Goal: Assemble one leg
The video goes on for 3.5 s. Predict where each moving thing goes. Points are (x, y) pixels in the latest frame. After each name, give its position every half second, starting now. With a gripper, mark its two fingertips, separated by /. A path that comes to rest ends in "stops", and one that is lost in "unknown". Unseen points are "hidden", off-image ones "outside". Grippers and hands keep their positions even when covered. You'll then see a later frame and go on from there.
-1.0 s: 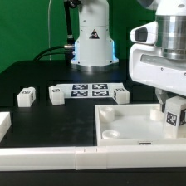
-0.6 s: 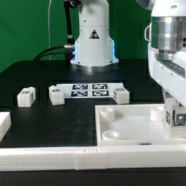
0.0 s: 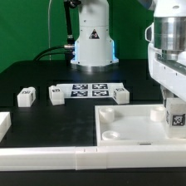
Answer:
white table leg with tags: (177, 118) (177, 118) (177, 118) (176, 118) (175, 118) (163, 118) (154, 116) (148, 116)
white square tabletop: (142, 127) (142, 127) (142, 127) (142, 127) (142, 127) (132, 125) (125, 123) (121, 122)
robot gripper: (167, 108)/(184, 127) (156, 115)/(184, 122) (155, 118)/(184, 119) (160, 118)/(184, 119) (165, 118)/(184, 119) (151, 115)/(173, 121) (139, 111)/(164, 123) (133, 109)/(158, 124)

